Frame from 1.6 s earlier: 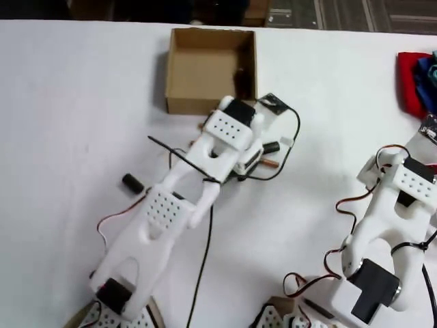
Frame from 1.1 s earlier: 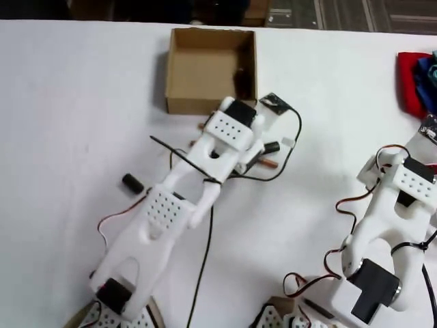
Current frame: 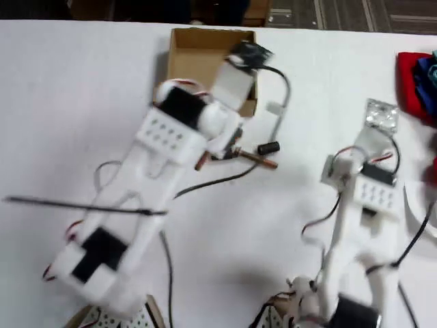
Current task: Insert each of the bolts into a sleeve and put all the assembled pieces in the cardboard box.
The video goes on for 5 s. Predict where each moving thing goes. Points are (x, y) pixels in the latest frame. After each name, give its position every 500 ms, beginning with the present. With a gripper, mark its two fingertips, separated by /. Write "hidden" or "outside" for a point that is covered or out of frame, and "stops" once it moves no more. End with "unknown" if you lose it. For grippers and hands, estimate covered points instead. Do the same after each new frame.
copper bolt: hidden hidden hidden (236, 111) (246, 111) (252, 115) (259, 131) hidden hidden (280, 131) (257, 83)
black sleeve: hidden hidden hidden (253, 166) (254, 164) (254, 164) (263, 159) hidden hidden (279, 141) hidden
left gripper: (236, 137)/(227, 131) (236, 128)/(227, 123) (237, 119)/(227, 115) (242, 114)/(231, 111) (253, 114)/(242, 111) (257, 118)/(247, 113) (264, 134)/(254, 128) (276, 137)/(254, 128) (269, 139)/(237, 129) (179, 149)/(155, 144) (150, 147)/(127, 145)
right gripper: (341, 166)/(352, 168) (305, 166)/(317, 165) (268, 166)/(281, 163) (247, 166)/(260, 161) (248, 165)/(260, 161) (248, 165)/(260, 161) (256, 160)/(268, 156) (259, 159)/(272, 155) (262, 156)/(275, 153) (270, 142)/(284, 140) (252, 91)/(265, 89)

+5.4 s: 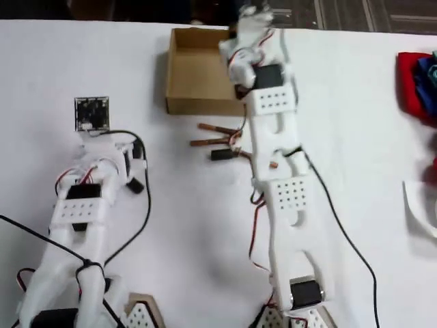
copper bolt: (234, 36) (225, 49) hidden hidden hidden hidden hidden hidden (234, 85) stops
left gripper: (138, 143)/(116, 142) (138, 143)/(116, 142) (138, 143)/(116, 142) (138, 143)/(116, 142) (138, 143)/(116, 142) (138, 143)/(116, 142) (118, 141)/(94, 143) (86, 136)/(58, 145) (53, 131)/(22, 147) (31, 137)/(4, 153) (27, 145)/(5, 156)
right gripper: (233, 42)/(244, 40) (226, 64)/(238, 61) (232, 75)/(243, 74) (228, 78)/(241, 76) (227, 81)/(242, 78) (226, 83)/(243, 80) (211, 97)/(228, 93) (186, 119)/(203, 111) (161, 141)/(178, 130) (133, 170)/(150, 157) (126, 191)/(141, 177)

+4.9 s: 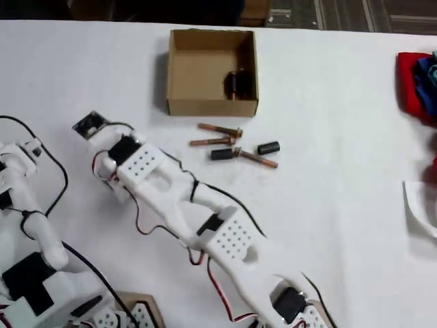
copper bolt: (255, 158) (255, 158) (255, 158) (255, 158) (255, 158) (255, 158) (255, 158) (255, 158) (255, 158) (255, 158) (248, 169)
left gripper: (27, 145)/(5, 156) (27, 145)/(5, 156) (35, 148)/(13, 157) (38, 149)/(16, 157) (38, 149)/(16, 157) (92, 148)/(72, 153) (160, 148)/(141, 149) (229, 147)/(210, 144) (239, 148)/(222, 151) (249, 149)/(234, 157) (241, 159)/(235, 163)
right gripper: (126, 191)/(142, 176) (128, 189)/(138, 180) (166, 188)/(176, 179) (182, 187)/(191, 179) (182, 188)/(191, 180) (228, 189)/(238, 184) (285, 190)/(296, 189) (342, 191)/(354, 194) (351, 194)/(362, 197) (359, 196)/(370, 201) (359, 196)/(370, 201)

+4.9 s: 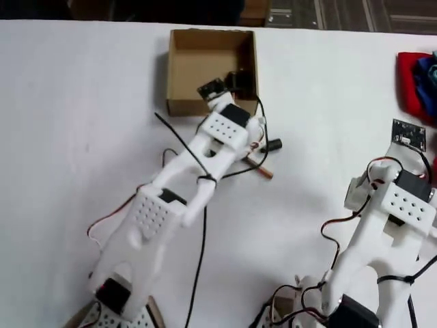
copper bolt: (254, 165) (222, 186) (196, 203) (180, 213) hidden hidden (187, 188) (190, 186) (193, 185) (180, 172) (162, 147)
left gripper: (246, 154)/(239, 160) (224, 176)/(217, 175) (203, 194)/(196, 189) (187, 201)/(179, 195) (190, 189)/(178, 182) (193, 182)/(180, 173) (197, 182)/(183, 173) (198, 181)/(187, 173) (200, 181)/(192, 175) (189, 174)/(180, 168) (168, 150)/(159, 147)
right gripper: (359, 196)/(370, 201) (359, 196)/(370, 201) (359, 196)/(370, 200) (360, 194)/(371, 199) (362, 192)/(373, 196) (363, 190)/(374, 195) (363, 190)/(374, 195) (363, 190)/(374, 195) (363, 190)/(374, 195) (361, 193)/(372, 197) (290, 177)/(303, 175)

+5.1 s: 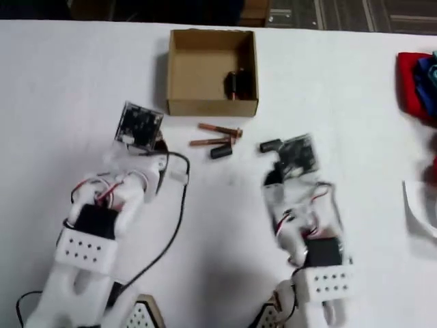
copper bolt: (158, 141) (178, 128) (198, 114) (218, 101) (231, 106) (242, 111) (245, 121) (245, 135) (247, 150) (266, 135) (269, 78)
black sleeve: (279, 170) (268, 165) (256, 161) (244, 156) (245, 156) (245, 156) hidden hidden (246, 158) (265, 142) (269, 81)
left gripper: (164, 145)/(154, 142) (185, 131)/(174, 129) (205, 118)/(194, 115) (226, 104)/(214, 102) (238, 108)/(227, 106) (249, 114)/(237, 111) (252, 123)/(240, 119) (252, 132)/(236, 127) (254, 111)/(224, 105) (184, 115)/(154, 110) (134, 150)/(108, 148)
right gripper: (272, 173)/(285, 169) (261, 168)/(274, 164) (249, 162)/(263, 158) (238, 157)/(252, 152) (238, 157)/(252, 152) (238, 157)/(253, 152) (239, 157)/(253, 153) (239, 158)/(253, 154) (239, 158)/(253, 154) (259, 143)/(273, 140) (259, 76)/(272, 74)

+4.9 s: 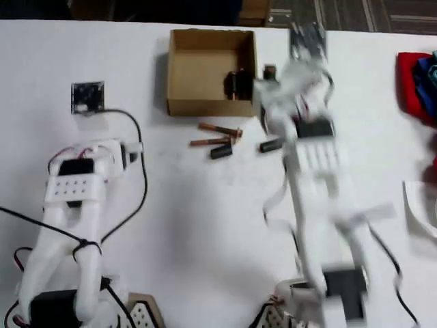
copper bolt: (269, 78) hidden hidden hidden (219, 79) hidden (221, 85) stops
black sleeve: (269, 81) hidden hidden hidden (219, 77) hidden (221, 83) stops
right gripper: (263, 84)/(276, 82) (242, 44)/(255, 43) (231, 57)/(243, 55) (220, 70)/(232, 68) (214, 79)/(225, 77) (213, 82)/(229, 78) (227, 75)/(245, 74) (241, 102)/(259, 101) (253, 140)/(271, 138) (254, 143)/(273, 147) (259, 141)/(274, 154)

